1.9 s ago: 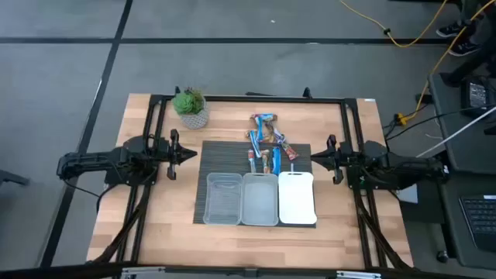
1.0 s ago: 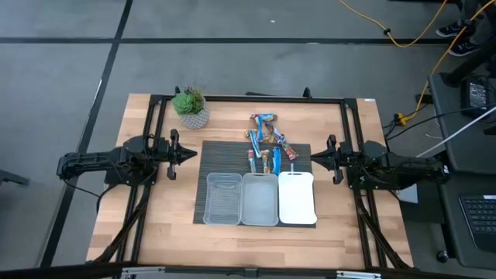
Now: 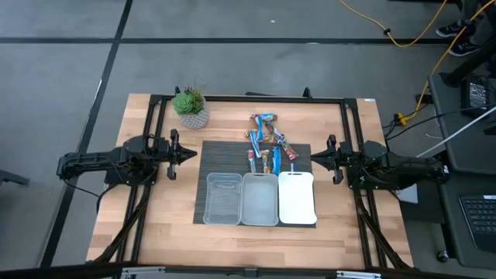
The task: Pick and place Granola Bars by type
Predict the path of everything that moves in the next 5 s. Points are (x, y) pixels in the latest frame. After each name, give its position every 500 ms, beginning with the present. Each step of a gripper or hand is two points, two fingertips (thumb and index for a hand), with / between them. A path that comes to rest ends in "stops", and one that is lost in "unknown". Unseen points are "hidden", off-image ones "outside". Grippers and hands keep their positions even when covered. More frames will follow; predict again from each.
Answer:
robot's left gripper: (197, 153)/(197, 153) (197, 153)/(197, 154) (197, 153)/(197, 153) (197, 148)/(197, 148) (194, 140)/(194, 140) stops
robot's right gripper: (311, 158)/(311, 156) (311, 158)/(311, 156) (311, 158)/(311, 156) (311, 154)/(311, 152) (312, 152)/(312, 150) (320, 147)/(320, 144) (317, 129)/(317, 127) (301, 129)/(303, 124) (291, 141)/(300, 130) (288, 151)/(295, 142) (285, 153)/(292, 144)

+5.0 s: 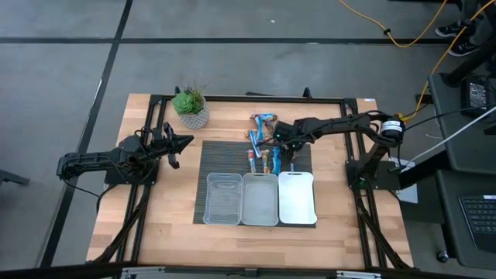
red granola bar: (287, 149) (288, 148) (299, 142) (306, 145) (301, 162) (296, 178) (296, 186) (297, 202) (298, 207) stops
robot's right gripper: (285, 153)/(292, 144) (290, 149)/(291, 148) (302, 144)/(303, 143) (318, 143)/(319, 142) (316, 152)/(316, 151) (299, 184)/(299, 183) (300, 188)/(300, 187) (300, 200)/(302, 199) (301, 200)/(301, 199) (297, 183)/(300, 179) (290, 147)/(294, 141)

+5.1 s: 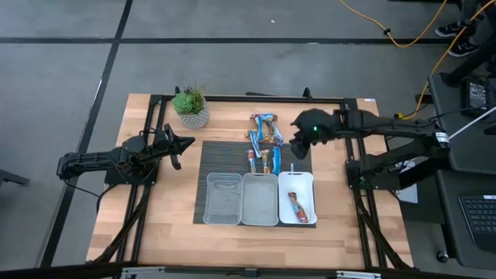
silver and blue granola bar: (275, 133) (275, 133) (275, 133) (275, 133) (275, 133) (276, 133) (281, 128) (293, 122) (285, 132) (272, 149) (264, 167)
robot's right gripper: (290, 141)/(294, 136) (289, 133)/(292, 127) (278, 138)/(281, 130) (276, 141)/(282, 131) (276, 143)/(281, 134) (280, 140)/(281, 138) (290, 138)/(291, 137) (299, 131)/(300, 130) (297, 143)/(297, 141) (267, 166)/(267, 164) (259, 177)/(259, 175)

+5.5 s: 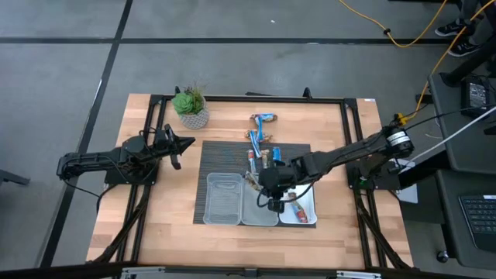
silver and blue granola bar: (256, 185) (257, 192) (258, 199) stops
robot's left gripper: (195, 139)/(195, 139) (195, 139)/(195, 139) (195, 140)/(196, 140) (197, 151)/(197, 151) stops
robot's right gripper: (264, 193)/(264, 191) (266, 197)/(267, 196) (265, 202)/(267, 198) (269, 192)/(273, 182) (274, 172)/(279, 163) (277, 140)/(283, 133) (271, 136)/(278, 129) (274, 149)/(286, 141) (270, 154)/(282, 147) (274, 155)/(282, 150) (277, 156)/(279, 154)

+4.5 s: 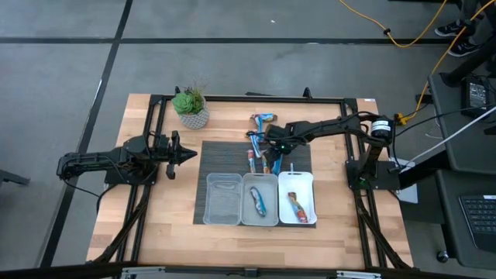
bright blue granola bar: (277, 160) (278, 160) (278, 144) (290, 120) (304, 115) (288, 124) (263, 152) (258, 166) (255, 177) (259, 179) (260, 188)
robot's right gripper: (274, 155)/(282, 150) (277, 156)/(279, 154) (277, 134)/(279, 132) (285, 108)/(286, 106) (303, 102)/(305, 100) (279, 111)/(279, 108) (254, 143)/(253, 140) (250, 156)/(250, 153) (247, 171)/(247, 169) (258, 172)/(258, 170) (260, 182)/(260, 180)

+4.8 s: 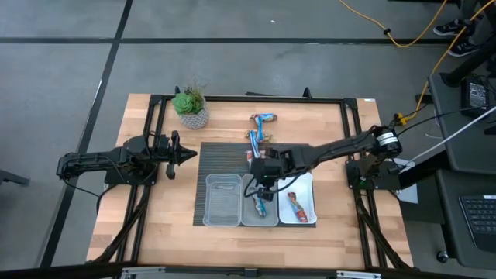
bright blue granola bar: (260, 187) (262, 191) (264, 195) stops
human hand: outside outside outside outside outside outside outside (302, 273)/(309, 259) (294, 262)/(301, 248) (288, 259)/(295, 246) (285, 258)/(293, 245)
robot's right gripper: (257, 179)/(258, 177) (257, 186)/(257, 184) (260, 188)/(260, 186) (257, 188)/(258, 186) (257, 193)/(261, 182) (261, 162)/(266, 149) (270, 137)/(274, 124) (273, 107)/(275, 94) (270, 112)/(271, 98) (269, 118)/(270, 105) (270, 123)/(270, 110)

